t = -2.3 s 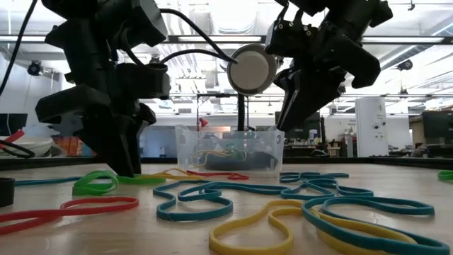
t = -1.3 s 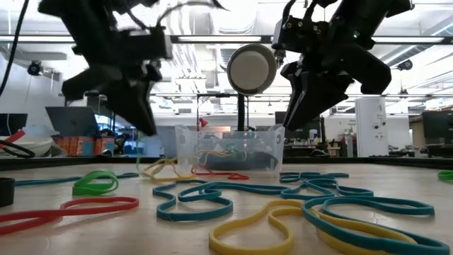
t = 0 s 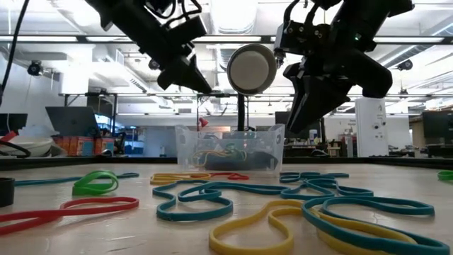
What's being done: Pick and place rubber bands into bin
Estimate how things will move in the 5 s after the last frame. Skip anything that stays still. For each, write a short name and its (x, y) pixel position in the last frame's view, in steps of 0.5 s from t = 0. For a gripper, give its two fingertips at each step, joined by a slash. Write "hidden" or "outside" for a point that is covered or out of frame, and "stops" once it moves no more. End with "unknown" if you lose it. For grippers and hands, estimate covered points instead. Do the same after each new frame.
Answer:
green rubber band: (208, 112) (208, 128) (208, 144) (207, 154) stops
green rubber band: (447, 175) (447, 175) (447, 175) (447, 175) (447, 175) (447, 175) (447, 175) (447, 175) (429, 164) (367, 122) (286, 79)
robot's left gripper: (209, 92)/(209, 92) (210, 118)/(210, 120) (210, 92)/(209, 96) (188, 83)/(187, 86) (170, 86)/(168, 89) (170, 84)/(168, 86) stops
robot's right gripper: (294, 131)/(291, 129) (294, 131)/(291, 129) (322, 140)/(319, 138) (406, 134)/(401, 135) outside outside outside outside outside (355, 116)/(355, 116) (268, 53)/(268, 53)

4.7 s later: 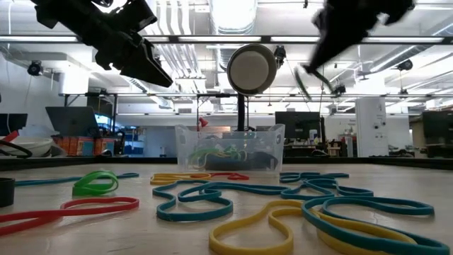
green rubber band: (311, 82) (263, 76) (257, 101) (256, 114) (254, 121) (251, 130) (241, 151) stops
robot's left gripper: (171, 83)/(169, 85) (170, 84)/(169, 85) (170, 84)/(169, 85) (171, 83)/(169, 84) (172, 81)/(171, 82) (172, 81)/(171, 82) (140, 115)/(136, 115) (128, 164)/(120, 167) (144, 167)/(136, 171) (136, 180)/(128, 183) (121, 183)/(120, 183)
robot's right gripper: (308, 72)/(308, 72) (253, 65)/(253, 65) (253, 96)/(253, 96) (251, 106)/(251, 106) (250, 109)/(250, 109) (249, 109)/(251, 109) (249, 108)/(249, 108) (263, 112)/(260, 112) (285, 131)/(281, 130) stops

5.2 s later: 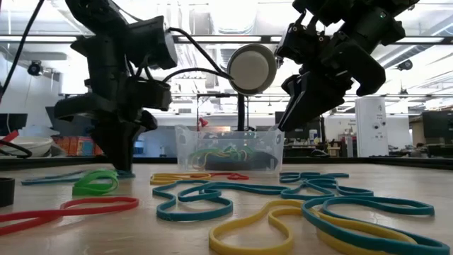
teal rubber band: (77, 177) (109, 164) (168, 115) (193, 113) (208, 125) (217, 137) (219, 148) (219, 153) stops
robot's left gripper: (121, 178)/(121, 178) (130, 142)/(130, 142) (172, 82)/(172, 82) (205, 60)/(205, 60) (210, 99)/(210, 99) (210, 104)/(211, 106) (209, 88)/(209, 91) (186, 90)/(186, 93) (179, 101)/(178, 104) stops
robot's right gripper: (284, 130)/(282, 130) (284, 130)/(282, 130) (284, 129)/(281, 129) (284, 129)/(281, 129) (284, 130)/(281, 130) (284, 130)/(282, 130) (291, 132)/(287, 132) (314, 144)/(310, 144) (302, 147)/(301, 147) (309, 176)/(308, 175) (308, 172)/(308, 171)

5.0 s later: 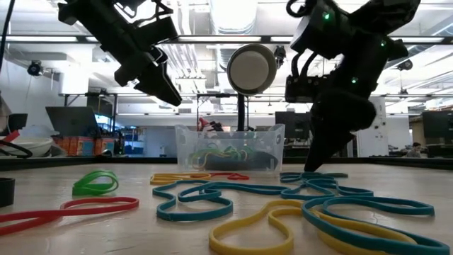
teal rubber band: (310, 176) (310, 176) (311, 175) (288, 143) (258, 104) (242, 92) (242, 117) (242, 137) (241, 152) stops
robot's left gripper: (179, 101)/(178, 104) (179, 101)/(178, 104) (179, 100)/(178, 103) (179, 101)/(178, 103) (179, 100)/(179, 103) (179, 100)/(179, 103) (179, 100)/(179, 103) (179, 100)/(179, 103) (179, 101)/(178, 104) (168, 109)/(162, 108) (164, 158)/(158, 159)
robot's right gripper: (308, 172)/(308, 171) (310, 180)/(310, 179) (311, 175)/(311, 175) (298, 126)/(298, 126) (269, 68)/(269, 68) (246, 39)/(246, 39) (253, 85)/(253, 85) (257, 107)/(257, 107) (255, 110)/(256, 108) (257, 105)/(256, 103) (274, 108)/(272, 106)

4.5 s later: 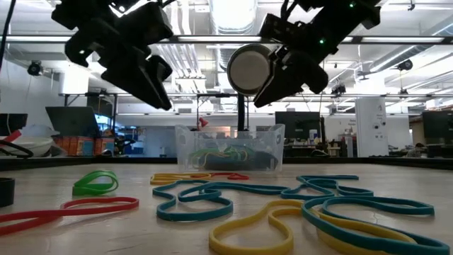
yellow rubber band: (180, 178) (180, 178) (180, 178) (180, 178) (179, 178) (176, 178) (167, 172) (152, 135) (178, 100) (202, 113) (213, 122)
robot's left gripper: (168, 109)/(162, 108) (164, 158)/(158, 159) (166, 169)/(163, 171) (162, 171)/(159, 173) (163, 171)/(159, 173) (160, 191)/(156, 194) (156, 189)/(156, 189) (160, 130)/(160, 130) (196, 58)/(196, 58) (213, 93)/(213, 93) (215, 108)/(215, 108)
robot's right gripper: (257, 105)/(256, 103) (274, 108)/(272, 106) (282, 109)/(280, 108) (282, 109)/(281, 108) (282, 109)/(281, 108) (283, 110)/(281, 108) (284, 110)/(282, 109) (288, 113)/(286, 112) stops

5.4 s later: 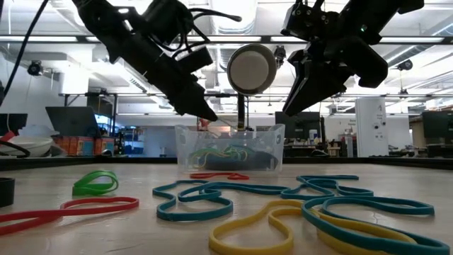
yellow rubber band: (222, 129) (220, 153) stops
teal rubber band: (326, 180) (326, 180) (326, 180) (326, 180) (326, 180) (326, 180) (327, 180) (331, 170) (314, 125) (258, 87) (252, 103)
robot's left gripper: (214, 119)/(215, 119) (217, 109)/(219, 111) (193, 48)/(194, 48) (168, 34)/(166, 31) (168, 35)/(166, 32) (168, 34)/(166, 32) stops
robot's right gripper: (288, 114)/(286, 112) (289, 115)/(287, 113) (313, 136)/(310, 136) (308, 145)/(305, 144) (316, 179)/(309, 176) (322, 185)/(317, 185) (329, 190)/(326, 189) (349, 183)/(349, 183) (307, 94)/(307, 94) (261, 58)/(261, 58) (251, 74)/(251, 74)

